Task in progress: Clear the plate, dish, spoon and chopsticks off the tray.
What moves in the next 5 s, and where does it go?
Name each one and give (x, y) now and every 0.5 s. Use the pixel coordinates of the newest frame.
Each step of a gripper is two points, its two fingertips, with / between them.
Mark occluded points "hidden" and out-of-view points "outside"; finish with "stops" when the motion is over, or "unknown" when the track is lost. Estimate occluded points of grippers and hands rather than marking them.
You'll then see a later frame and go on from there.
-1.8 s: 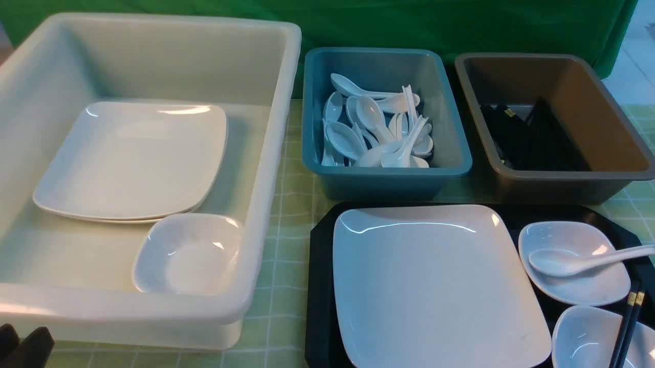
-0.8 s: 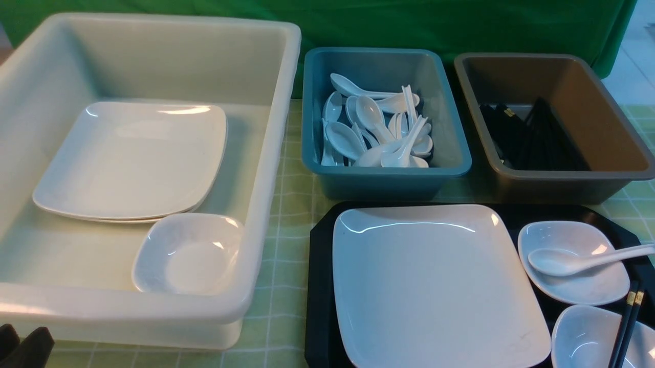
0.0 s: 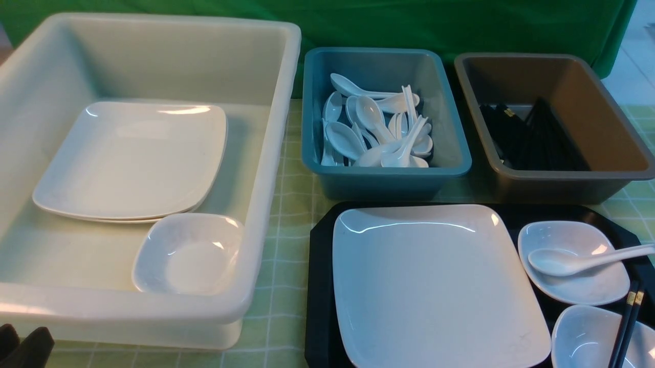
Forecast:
white soup spoon: (585, 261) (585, 261) (585, 261) (585, 261) (585, 261) (584, 265) (585, 269) (594, 254) (571, 157) (454, 79) (385, 93)
robot's right gripper: outside outside outside (644, 224)/outside (625, 243)/(654, 267) (618, 244)/(645, 268) (624, 249)/(633, 257) (631, 228)/(636, 232) (642, 134)/(647, 138) outside (401, 71)/(423, 76)

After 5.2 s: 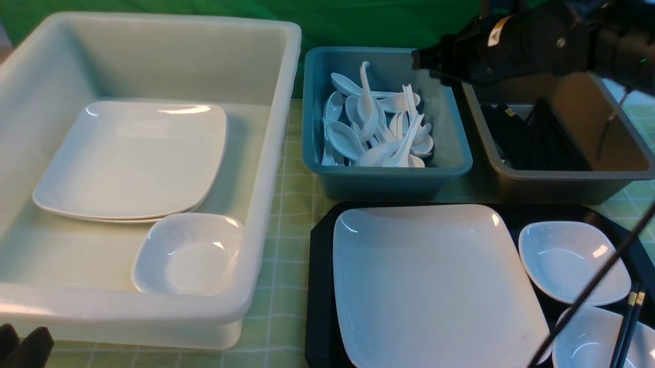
black chopsticks with gold bands: (625, 332) (625, 332) (625, 332) (625, 332) (619, 333) (631, 329) (650, 247) (588, 117) (554, 104) (532, 121) (522, 129)
small white dish: (574, 263) (574, 263) (574, 263) (574, 263) (574, 263) (563, 245) (560, 239) stops
robot's right gripper: (432, 71)/(449, 71) (575, 202)/(577, 201) (647, 334)/(650, 335) (604, 334)/(638, 345) (597, 337)/(631, 350) (614, 345)/(625, 349) outside (569, 14)/(578, 13) (541, 79)/(563, 78) (641, 171)/(642, 170) (612, 250)/(613, 250)

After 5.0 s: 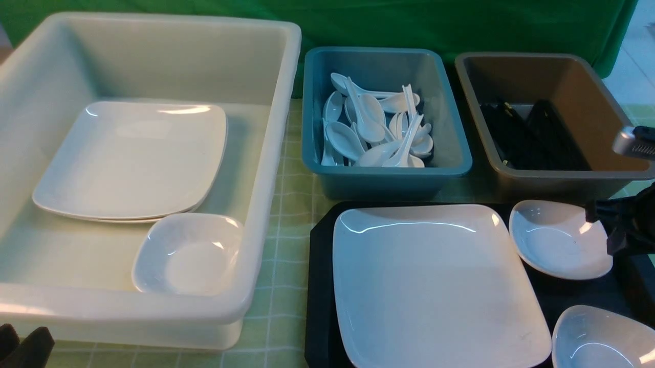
small white dish: (560, 239) (560, 240) (563, 244) (579, 222) (556, 170) (326, 178) (188, 201) (190, 230) (193, 240) (187, 252) (187, 252)
robot's right gripper: (612, 250)/(613, 250) (589, 259)/(612, 265) (588, 261)/(604, 265) (627, 235)/(630, 236) (637, 109)/(640, 110) (293, 62)/(295, 60) (216, 162)/(218, 160) (210, 192)/(212, 190) (203, 194)/(216, 174) (284, 14)/(286, 12) (629, 131)/(630, 131)

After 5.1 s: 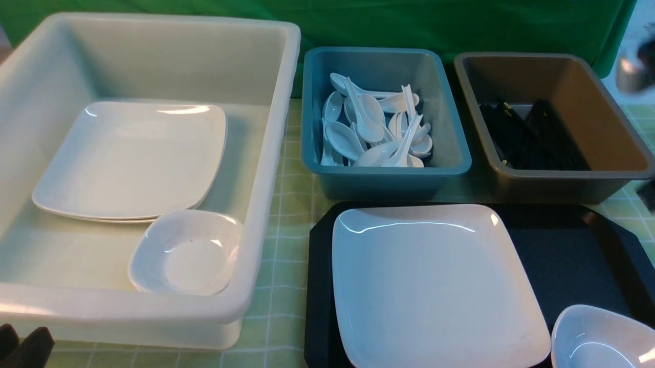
small white dish: (608, 347) (608, 347) (606, 347) (596, 340) (611, 271) (623, 195) (616, 191) (469, 139) (367, 168) (269, 203) (184, 233)
robot's right gripper: outside (639, 320)/outside (588, 329)/(603, 307) (617, 335)/(620, 328) (654, 239)/outside outside outside (525, 108)/(527, 106) (237, 113)/(238, 111) (209, 195)/(210, 192) (190, 193)/(194, 177)

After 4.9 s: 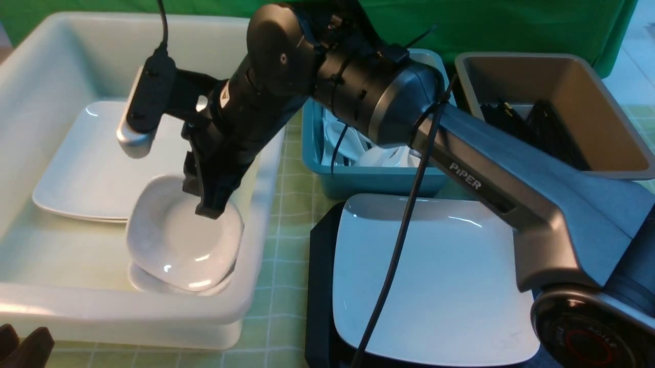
small white dish: (184, 233) (184, 235) (186, 245) stops
large white square plate: (433, 280) (433, 280) (433, 280) (433, 280) (433, 280) (433, 280) (433, 280) (433, 280) (428, 278) (417, 281) (447, 284)
robot's right gripper: (192, 190)/(195, 179) (177, 180)/(183, 160) (195, 148)/(196, 147) outside (571, 190)/(572, 189) outside (616, 356)/(616, 356) (551, 335)/(561, 338) (504, 334)/(526, 335) (499, 334)/(509, 335) (549, 309)/(552, 309)

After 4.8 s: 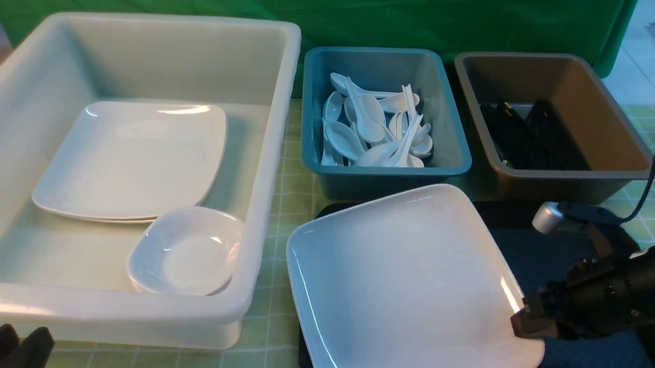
large white square plate: (412, 290) (499, 274) (509, 243) (481, 70) (190, 31) (136, 50) (118, 89) (141, 100) (159, 102) (160, 117) (156, 136)
robot's right gripper: (516, 328)/(523, 328) (608, 274)/(610, 274) (632, 223)/(634, 223) (644, 1)/(646, 2) outside (232, 33)/(234, 35) (211, 85)/(214, 86) (218, 74)/(221, 75) (244, 45)/(246, 44) (232, 40)/(235, 39) (219, 64)/(222, 64)

